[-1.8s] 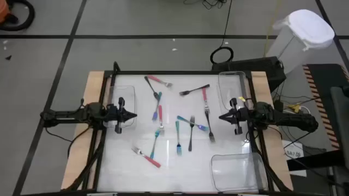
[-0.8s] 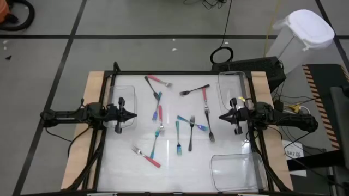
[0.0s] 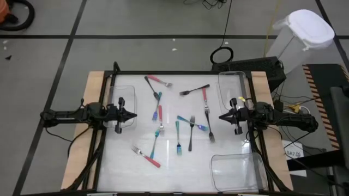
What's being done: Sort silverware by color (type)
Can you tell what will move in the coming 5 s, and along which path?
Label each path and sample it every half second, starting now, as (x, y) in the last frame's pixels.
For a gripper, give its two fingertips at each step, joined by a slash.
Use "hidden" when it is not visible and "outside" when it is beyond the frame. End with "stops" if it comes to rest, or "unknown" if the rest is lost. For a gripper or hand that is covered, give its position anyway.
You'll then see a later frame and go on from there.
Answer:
robot's left gripper: (137, 116)/(137, 116) (137, 116)/(137, 116) (137, 116)/(137, 116) (137, 116)/(137, 116) (137, 116)/(137, 116) (137, 116)/(137, 116) (137, 116)/(137, 116) (133, 113)/(133, 113) (131, 98)/(131, 98) (142, 90)/(142, 90) (152, 96)/(152, 96)
robot's right gripper: (218, 120)/(218, 119) (218, 119)/(218, 119) (218, 119)/(218, 118) (226, 106)/(226, 106) (225, 96)/(225, 95) (217, 84)/(217, 84) (205, 82)/(205, 82) (199, 95)/(199, 95) (202, 97)/(202, 97) (208, 101)/(208, 101) (209, 102)/(209, 102)

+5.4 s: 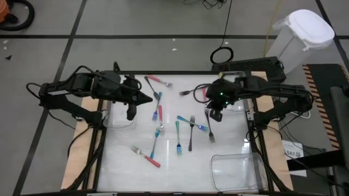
black fork: (210, 128) (210, 128) (210, 128) (210, 128) (210, 128) (210, 128) (211, 128) (211, 127) (209, 126) (204, 120) (198, 111)
robot's left gripper: (153, 100)/(153, 100) (146, 106)/(146, 106) (147, 107)/(147, 107) (152, 107)/(152, 107) (158, 112)/(158, 112) (158, 112)/(158, 112) (158, 112)/(158, 112) (158, 112)/(158, 112) (158, 112)/(158, 112) (158, 106)/(158, 106) (162, 95)/(164, 97)
robot's right gripper: (206, 108)/(206, 108) (211, 118)/(212, 117) (211, 125)/(214, 124) (212, 129)/(216, 127) (209, 130)/(214, 128) (208, 133)/(213, 131) (210, 132)/(212, 131) (212, 132)/(212, 131) (211, 130)/(211, 130) (202, 127)/(202, 127) (198, 113)/(198, 113)

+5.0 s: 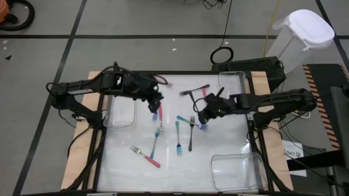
black fork: (198, 111) (195, 91) (195, 78) (196, 70) (196, 70) (196, 67) stops
robot's left gripper: (162, 95)/(164, 97) (178, 75)/(181, 79) (179, 64)/(187, 70) (189, 61)/(197, 67) (189, 54)/(193, 57) (190, 56)/(193, 58) (190, 56)/(193, 57) (190, 56)/(193, 58) (190, 57)/(192, 59) (191, 58)/(192, 58) (192, 59)/(192, 59)
robot's right gripper: (198, 113)/(198, 113) (196, 91)/(196, 91) (196, 78)/(196, 78) (196, 73)/(196, 73) (195, 73)/(195, 73) (197, 69)/(197, 69) stops

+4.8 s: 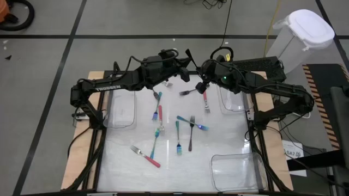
black fork: (196, 66) (197, 69) (200, 75) (199, 88) (198, 94) (198, 96) (197, 97) (198, 97) (200, 94) (208, 91) (222, 88)
robot's left gripper: (192, 58)/(192, 58) (194, 61)/(194, 61) (198, 68)/(198, 68) (198, 81)/(198, 81) (197, 85)/(197, 85) (197, 86)/(197, 86) (197, 86)/(197, 86) (197, 84)/(197, 85) stops
robot's right gripper: (196, 69)/(196, 68) (195, 74)/(200, 67) (198, 79)/(203, 73) (198, 82)/(200, 78) (197, 78)/(198, 75) (196, 79)/(196, 76) (194, 79)/(194, 78) (194, 77)/(194, 77) (198, 73)/(198, 73) (205, 72)/(205, 72) (217, 71)/(217, 71)

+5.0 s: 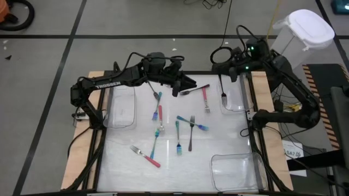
black fork: (222, 88) (225, 91) (228, 93) (229, 92) (229, 90) (228, 92) (226, 93) (224, 95) (223, 97) stops
robot's left gripper: (196, 83)/(197, 86) (196, 81)/(197, 83) (195, 83)/(197, 85) (195, 83)/(197, 85) (195, 82)/(197, 85) (196, 86)/(197, 90) (197, 92)/(198, 96) (197, 93)/(198, 96) (196, 94)/(197, 98) (192, 97)/(194, 101) (182, 103)/(184, 107)
robot's right gripper: (217, 71)/(217, 71) (224, 68)/(224, 68) (223, 77)/(224, 77) (222, 73)/(222, 73) (225, 74)/(225, 74) (224, 75)/(224, 75) (222, 81)/(222, 81) (222, 83)/(224, 83) (222, 82)/(226, 82) (221, 82)/(225, 82) (218, 89)/(222, 88)

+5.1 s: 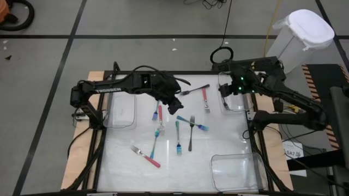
robot's left gripper: (181, 104)/(183, 108) (183, 116)/(187, 118) (187, 124)/(191, 125) (189, 128)/(193, 129) (191, 131)/(195, 132) (191, 132)/(195, 133) (189, 127)/(193, 129) (189, 130)/(193, 133) (190, 134)/(194, 137) (190, 132)/(194, 134) (191, 132)/(193, 134)
robot's right gripper: (218, 90)/(222, 88) (217, 98)/(221, 95) (220, 105)/(223, 101) (220, 109)/(222, 105) (220, 109)/(222, 105) (219, 108)/(222, 103) (219, 107)/(221, 103) (219, 106)/(221, 102) stops

